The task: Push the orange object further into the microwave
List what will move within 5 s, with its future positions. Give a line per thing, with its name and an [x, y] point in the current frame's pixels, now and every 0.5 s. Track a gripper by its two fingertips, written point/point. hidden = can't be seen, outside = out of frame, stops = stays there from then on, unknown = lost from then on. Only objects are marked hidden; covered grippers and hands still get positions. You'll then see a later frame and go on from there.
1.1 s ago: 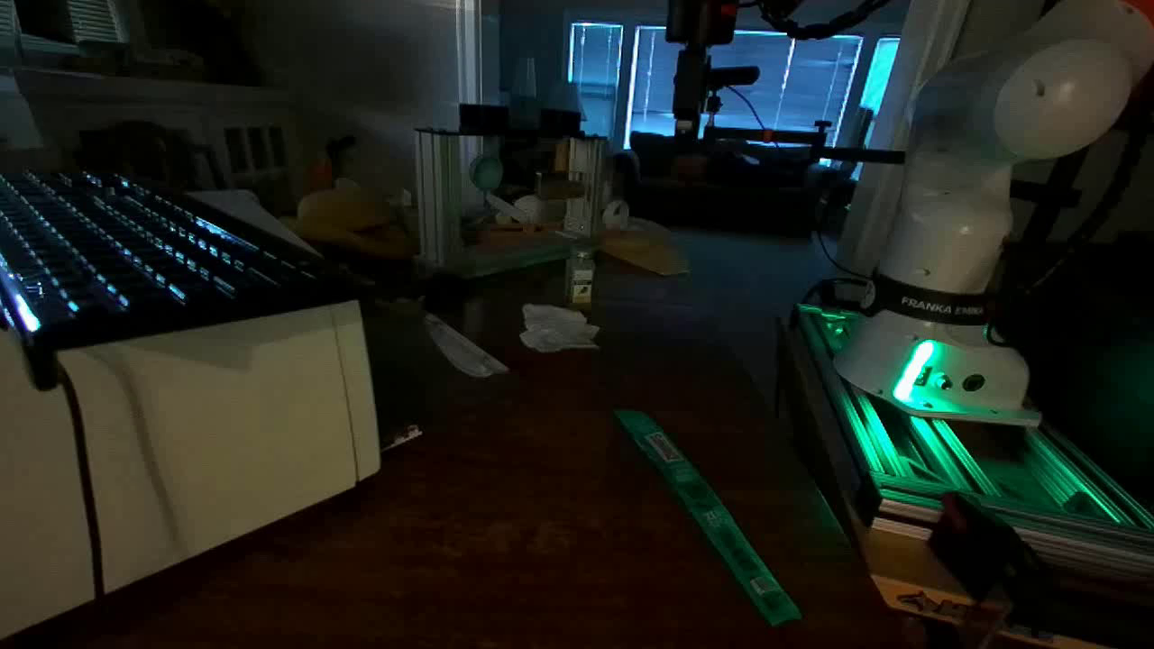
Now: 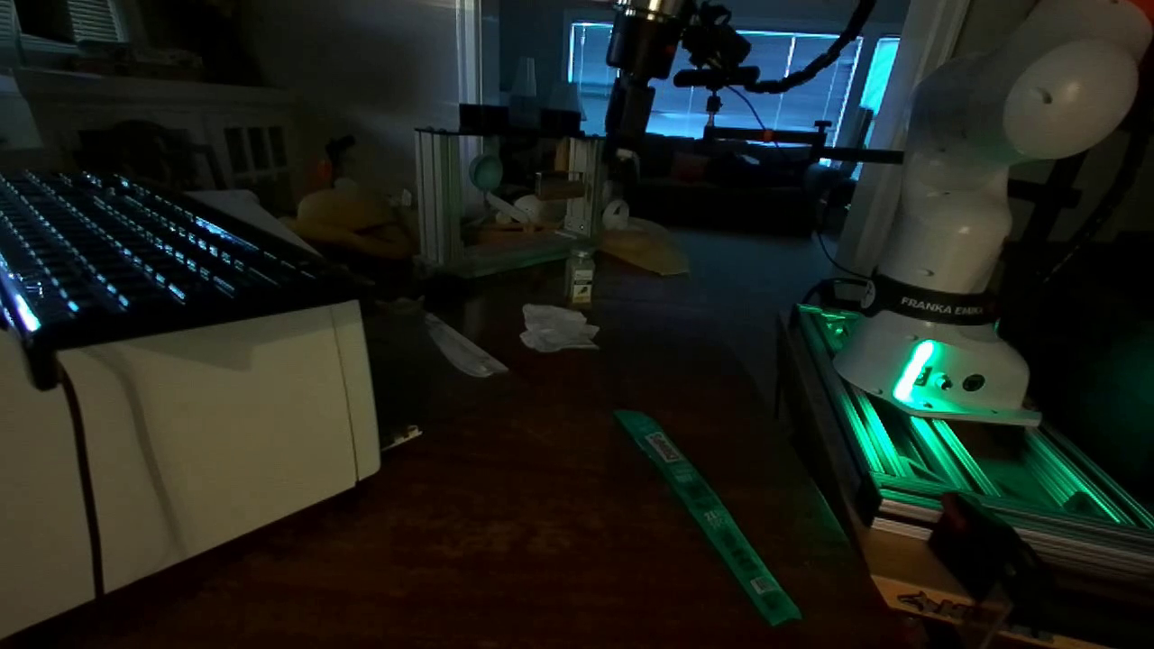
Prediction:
gripper: [607, 165]/[616, 181] [535, 214]/[552, 229] [475, 255]/[476, 256] [457, 266]/[457, 266] [432, 287]/[432, 287] [387, 321]/[387, 321] [347, 321]/[347, 321] [319, 322]/[319, 323] [311, 333]/[312, 333] [303, 340]/[303, 341] [351, 316]/[352, 316]

